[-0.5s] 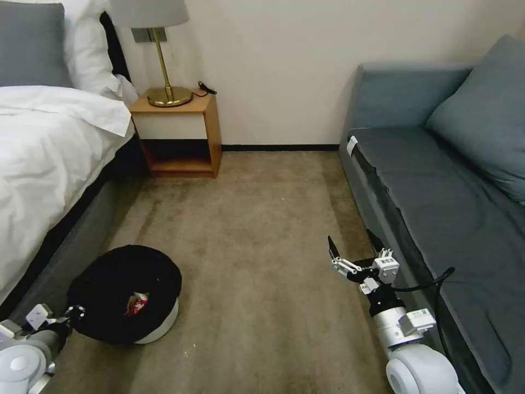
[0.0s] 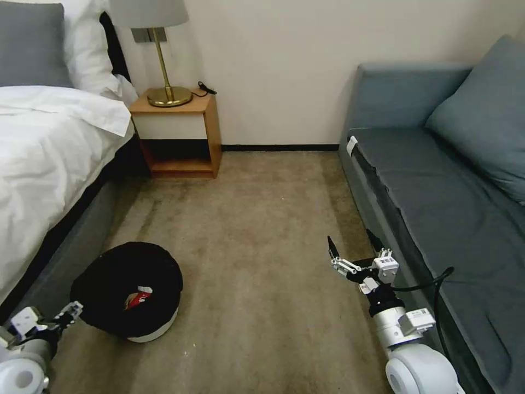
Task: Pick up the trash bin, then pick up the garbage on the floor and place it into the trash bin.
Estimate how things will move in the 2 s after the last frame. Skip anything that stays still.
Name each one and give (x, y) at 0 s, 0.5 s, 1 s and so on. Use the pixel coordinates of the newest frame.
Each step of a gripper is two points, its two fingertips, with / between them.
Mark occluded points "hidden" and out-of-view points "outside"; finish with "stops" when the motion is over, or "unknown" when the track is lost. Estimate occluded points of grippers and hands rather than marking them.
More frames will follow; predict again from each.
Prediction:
robot's left gripper: (61, 321)/(82, 300) (22, 299)/(66, 274) (70, 258)/(124, 253) (103, 262)/(151, 258) (101, 263)/(150, 259)

